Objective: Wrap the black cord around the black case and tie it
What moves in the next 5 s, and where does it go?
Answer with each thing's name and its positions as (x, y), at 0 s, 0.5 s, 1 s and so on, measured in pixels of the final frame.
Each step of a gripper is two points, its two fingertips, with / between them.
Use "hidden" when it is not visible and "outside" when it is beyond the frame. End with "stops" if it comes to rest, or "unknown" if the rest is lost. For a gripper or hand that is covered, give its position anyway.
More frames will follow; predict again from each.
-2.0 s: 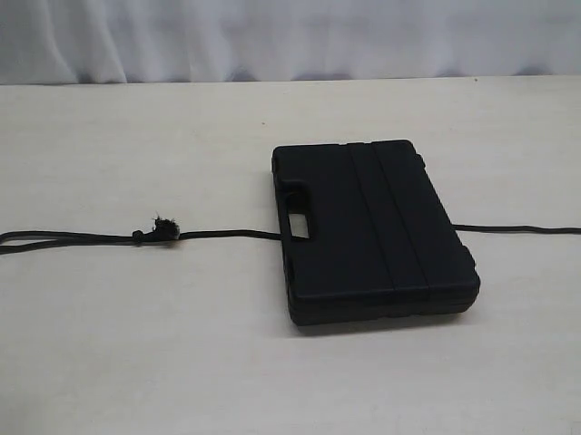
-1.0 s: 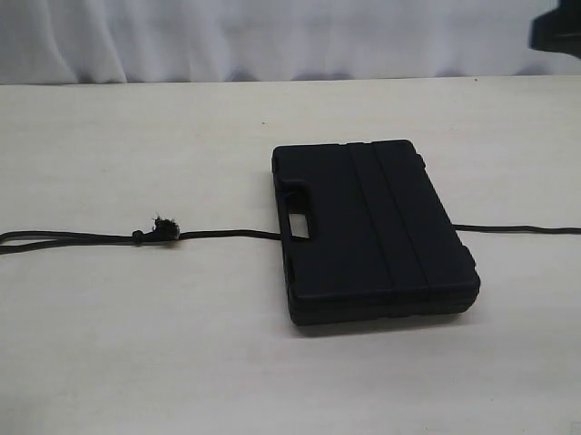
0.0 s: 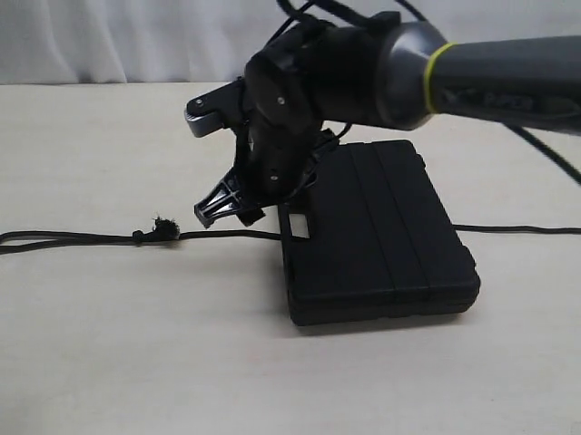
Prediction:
black plastic case: (372, 231) (372, 231) (372, 231) (373, 230) (371, 210) (363, 209) (358, 215) (358, 215) (358, 215) (357, 213) (355, 205)
black cord: (263, 235) (263, 235) (263, 235) (263, 235) (257, 227) (253, 220) stops
robot's right gripper: (241, 222)/(278, 200) (254, 236)/(290, 214) (261, 240)/(295, 218) (273, 237)/(292, 224) (276, 231)/(291, 222) (317, 133)/(320, 131) (260, 211)/(293, 177) (252, 246)/(275, 214) (274, 232)/(291, 207) (282, 237)/(294, 216) (280, 230)/(291, 212)

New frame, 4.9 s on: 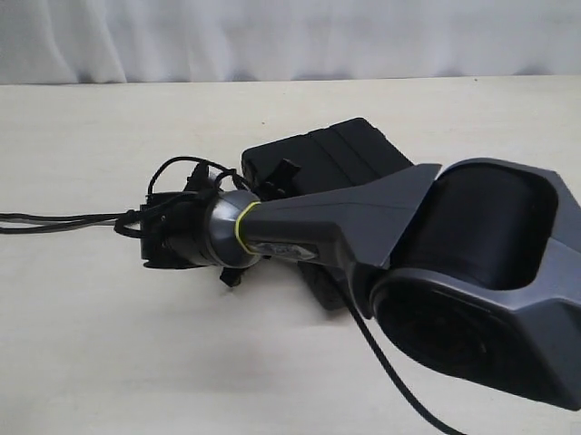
black plastic case: (356, 212) (350, 178) (379, 154) (414, 145) (449, 141) (423, 145) (411, 141) (415, 141) stops
black cord: (252, 217) (250, 216) (254, 218) (274, 218) (302, 217) (275, 217) stops
robot's right gripper: (283, 234)/(294, 215) (286, 180)/(300, 165) (337, 127)/(355, 118) (361, 102)/(379, 100) (394, 82)/(409, 84) (411, 80)/(426, 82) (390, 85)/(406, 80) (398, 73)/(420, 66) (399, 72)/(421, 65) (402, 76)/(420, 70) (401, 76)/(419, 70)

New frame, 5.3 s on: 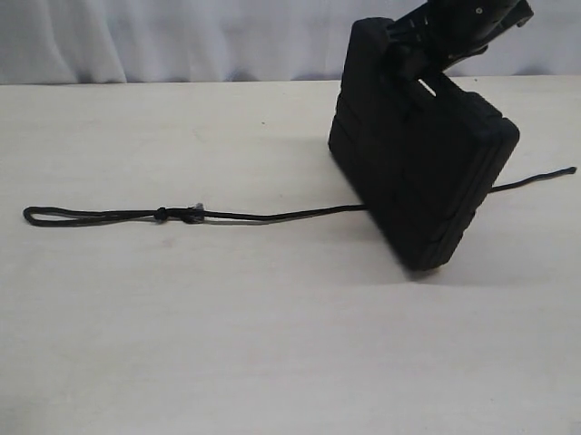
black plastic case: (418, 143) (426, 143) (429, 144) (431, 146) (432, 148) (431, 147) (428, 144) (428, 144) (428, 144) (426, 141) (425, 140)
robot's left gripper: outside outside outside outside outside outside outside outside (69, 1)/(69, 1) (49, 111)/(49, 111) (72, 164)/(72, 164)

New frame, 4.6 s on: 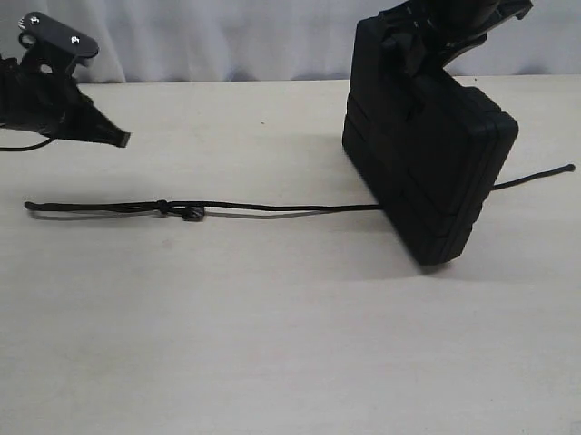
black cord: (275, 208) (275, 206) (275, 205) (298, 199) (324, 191) (328, 192) (327, 193) (327, 193) (333, 196) (357, 200) (375, 188)
robot's left gripper: (85, 114)/(85, 114) (44, 166)/(44, 166) (132, 169)/(141, 195) (153, 195)/(158, 221) (238, 205)/(248, 202) (245, 182)/(267, 188) (215, 206)/(192, 241) (259, 197)/(230, 232) (249, 206)/(227, 229) (268, 234)/(267, 241) (297, 144)/(300, 151)

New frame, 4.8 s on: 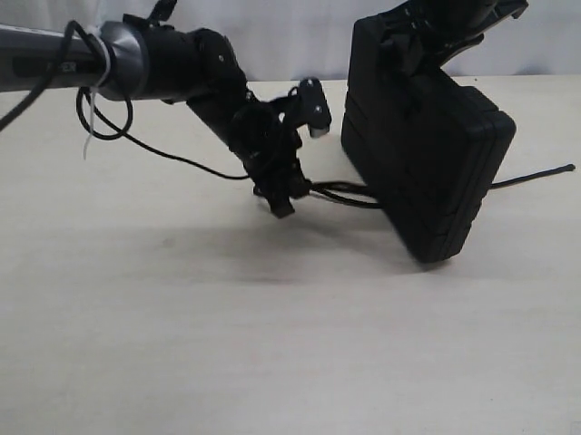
black cord: (378, 193) (370, 179) (363, 164) (356, 150) (363, 152) (395, 148) (418, 150) (427, 152) stops
robot's left gripper: (302, 188)/(303, 195) (296, 119)/(300, 126) (272, 93)/(279, 98) (275, 75)/(282, 78) (282, 88)/(288, 92) (370, 104)/(375, 113) (401, 92)/(405, 101) (405, 84)/(419, 114) (354, 90)/(366, 129) (359, 115)/(361, 120) (408, 112)/(408, 114)

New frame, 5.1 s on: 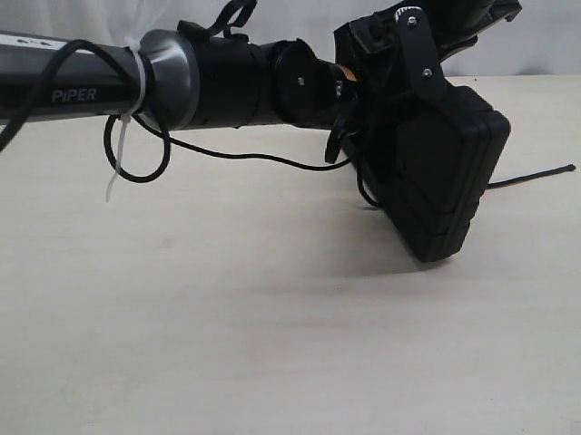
black plastic case: (422, 140) (422, 140) (374, 159) (371, 208) (369, 216) stops
black cord: (427, 154) (427, 154) (416, 170) (418, 195) (417, 197) (416, 190) (418, 188) (418, 190) (417, 190) (413, 190) (404, 177)
robot's left gripper: (408, 111)/(409, 113) (385, 89)/(396, 137) (212, 74)/(234, 103) (202, 81)/(225, 107) (356, 183)/(360, 221) (362, 186)/(366, 210) (366, 183)/(367, 187) (367, 187)/(367, 191) (367, 187)/(367, 191) (367, 187)/(367, 191) (360, 161)/(361, 165)
robot's right gripper: (398, 74)/(417, 71) (397, 77)/(415, 74) (318, 134)/(335, 133) (294, 183)/(330, 171) (486, 129)/(527, 133) (502, 151)/(543, 156) (507, 162)/(539, 179) (531, 151)/(558, 174) (523, 150)/(540, 164) (514, 159)/(517, 160) (478, 160)/(480, 160)

